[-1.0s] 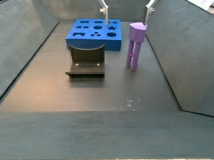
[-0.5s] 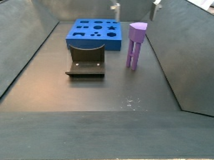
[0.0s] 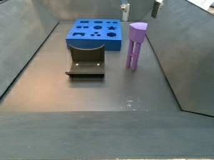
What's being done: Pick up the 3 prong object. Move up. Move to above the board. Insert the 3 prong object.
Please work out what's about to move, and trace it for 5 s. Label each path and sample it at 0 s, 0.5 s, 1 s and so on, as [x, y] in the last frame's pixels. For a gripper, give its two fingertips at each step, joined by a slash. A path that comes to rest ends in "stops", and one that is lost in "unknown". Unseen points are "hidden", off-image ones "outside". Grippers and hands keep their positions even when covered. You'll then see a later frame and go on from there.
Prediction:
purple three-prong peg: [136, 44] [136, 44] [135, 44] [135, 44] [133, 45] [131, 43] [132, 42] [133, 32] [135, 20] [137, 7] [132, 3]
gripper: [127, 20]/[152, 17] [129, 22]/[151, 18] [123, 29]/[146, 25] [123, 37]/[145, 33] [127, 38]/[141, 36] [128, 36]/[137, 35] [128, 37]/[138, 35] [129, 23]/[140, 21] [137, 7]/[149, 7] outside outside

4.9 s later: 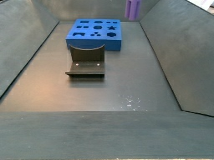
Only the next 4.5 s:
purple three-prong peg: [134, 3] [126, 1] hidden hidden [102, 3] [96, 4] [94, 9] [95, 15] [96, 17] [96, 24]
gripper: outside outside outside outside outside outside outside [94, 3]/[99, 5] [95, 5]/[101, 8] [94, 16]/[100, 19]

